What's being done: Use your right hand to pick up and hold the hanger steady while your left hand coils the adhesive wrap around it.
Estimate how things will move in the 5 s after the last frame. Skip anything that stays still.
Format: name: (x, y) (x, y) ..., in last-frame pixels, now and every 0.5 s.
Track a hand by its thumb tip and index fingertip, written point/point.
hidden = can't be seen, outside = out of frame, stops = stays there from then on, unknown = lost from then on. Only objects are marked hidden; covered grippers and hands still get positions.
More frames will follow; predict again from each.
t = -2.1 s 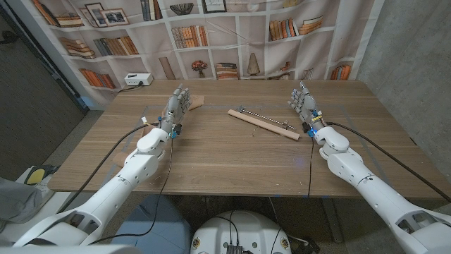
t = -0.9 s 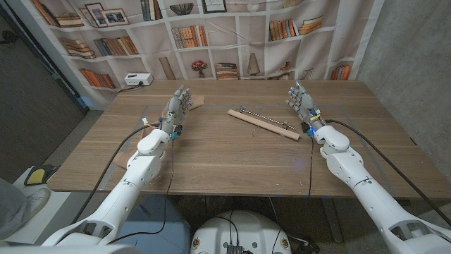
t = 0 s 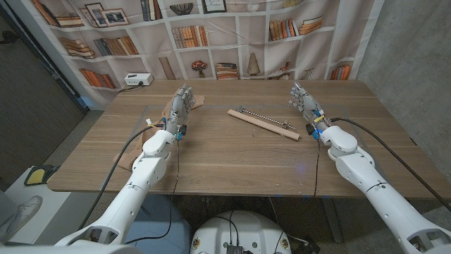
right robot hand: (295, 83)/(292, 87) (293, 85)/(293, 87) (291, 87)/(293, 87) (288, 90)/(293, 87) (283, 92)/(290, 87) (280, 94)/(288, 88) (278, 95)/(287, 88) (278, 97)/(286, 88) (277, 97)/(285, 87) (275, 99)/(284, 88) (275, 100)/(283, 89)

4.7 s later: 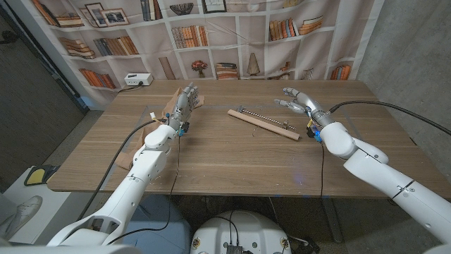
right robot hand: (275, 100)/(283, 89) (274, 101)/(283, 89) (274, 101)/(283, 89) (275, 102)/(283, 90) (276, 105)/(283, 93) (277, 106)/(283, 95) (278, 108)/(283, 96) (276, 110)/(281, 99) (275, 113)/(280, 101) (273, 116)/(279, 104) (273, 118)/(279, 106)

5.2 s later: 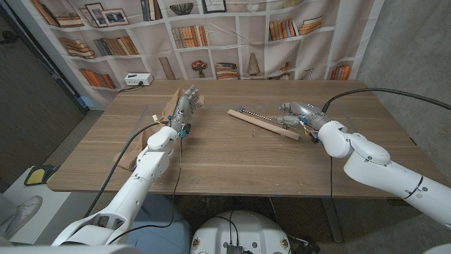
right robot hand: (274, 119)/(279, 107) (277, 121)/(280, 109) (276, 123)/(280, 112) (274, 126)/(280, 113) (273, 127)/(280, 114) (272, 129)/(279, 115) (272, 130)/(279, 116) stops

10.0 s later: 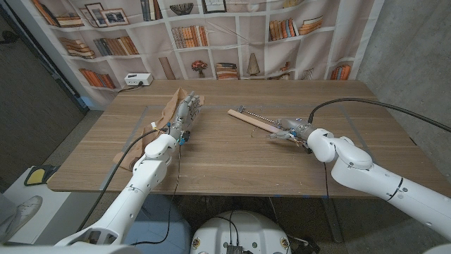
right robot hand: (268, 136)/(276, 124) (268, 136)/(274, 125) (268, 136)/(273, 126) (270, 137)/(272, 126) (272, 137)/(272, 126) (274, 137)/(271, 126) (276, 137)/(271, 126) stops

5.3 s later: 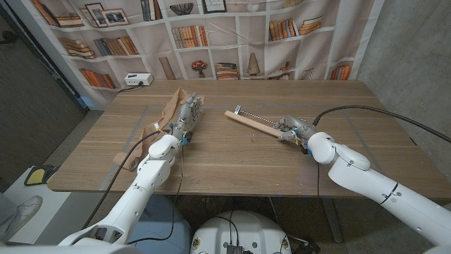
wooden hanger with metal clips: (261, 126) (264, 117) (264, 111) (262, 105) stops
left robot hand: (195, 93)/(200, 98) (195, 93)/(199, 97) (193, 91)/(197, 95) (191, 88)/(196, 92) (189, 87)/(194, 91) (188, 85)/(192, 89) stops
right robot hand: (278, 138)/(274, 127) (279, 132)/(275, 121) (278, 126)/(275, 114) (279, 121)/(275, 109) (279, 118)/(274, 106) (279, 115)/(274, 104) stops

